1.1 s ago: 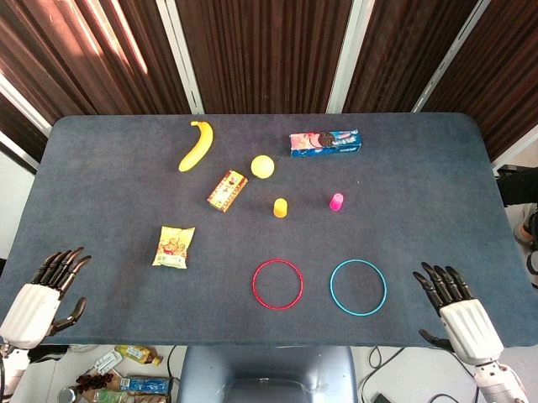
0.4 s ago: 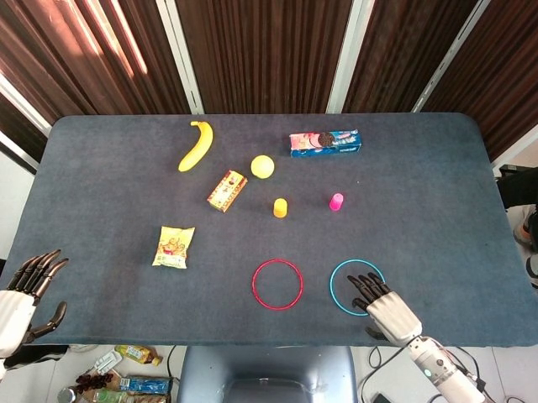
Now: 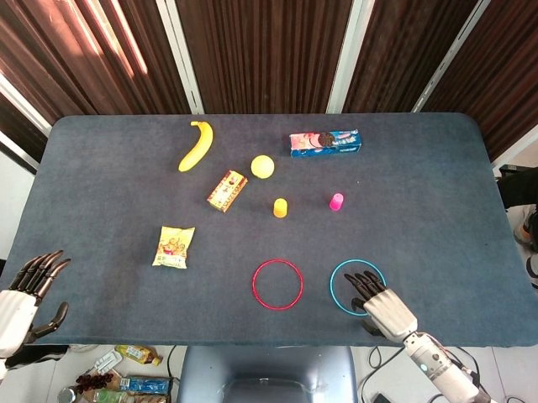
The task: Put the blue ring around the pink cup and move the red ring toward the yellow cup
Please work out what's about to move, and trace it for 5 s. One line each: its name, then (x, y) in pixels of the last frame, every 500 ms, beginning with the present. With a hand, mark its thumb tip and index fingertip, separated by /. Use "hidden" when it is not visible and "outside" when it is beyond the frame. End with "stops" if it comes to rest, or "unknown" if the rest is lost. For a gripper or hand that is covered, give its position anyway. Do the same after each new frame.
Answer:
blue ring: (358, 287) (359, 288) (360, 290) (359, 290) (353, 288) (348, 274) (343, 243) (347, 199) (355, 191) (355, 198) (354, 204)
left hand: (66, 303)/(71, 259) (69, 302)/(74, 259) (70, 302)/(75, 259) (69, 302)/(74, 259) (68, 302)/(72, 259) (69, 301)/(73, 258) (72, 300)/(77, 258) (78, 296)/(83, 255) (86, 291)/(93, 250) stops
right hand: (362, 322)/(354, 309) (369, 320)/(364, 311) (371, 319)/(366, 313) (370, 318)/(366, 314) (369, 314)/(365, 309) (367, 293)/(364, 288) (360, 254)/(358, 249) (363, 207)/(361, 202) (367, 196)/(366, 191) (369, 211)/(367, 199) (369, 233)/(359, 201)

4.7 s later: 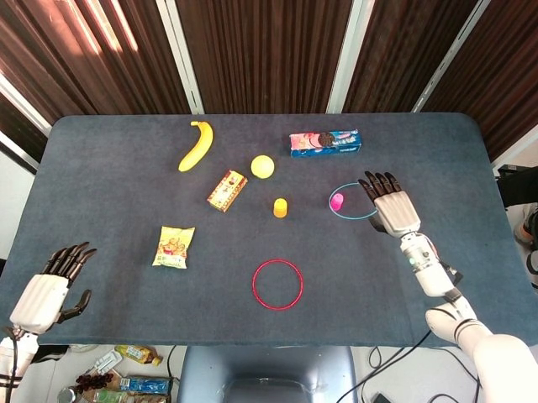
red ring: (277, 284) (277, 284) (277, 284) (277, 284) (277, 284) (277, 284) (276, 284) (275, 284) (272, 286) (266, 273) (266, 228)
left hand: (89, 290)/(97, 249) (88, 292)/(95, 251) (80, 297)/(85, 255) (78, 299)/(85, 257) (78, 300)/(85, 258) (78, 300)/(85, 258) (78, 300)/(84, 257) (77, 299)/(84, 257) (77, 299)/(84, 257) (79, 299)/(85, 257) (81, 298)/(88, 256)
right hand: (369, 217)/(367, 201) (369, 243)/(354, 201) (308, 323)/(287, 308) (300, 312)/(286, 303) (294, 305)/(285, 301) (293, 305)/(285, 301) (293, 304)/(285, 300) (292, 303)/(284, 299) (291, 304)/(283, 300) (285, 292)/(279, 287) (283, 250)/(278, 245)

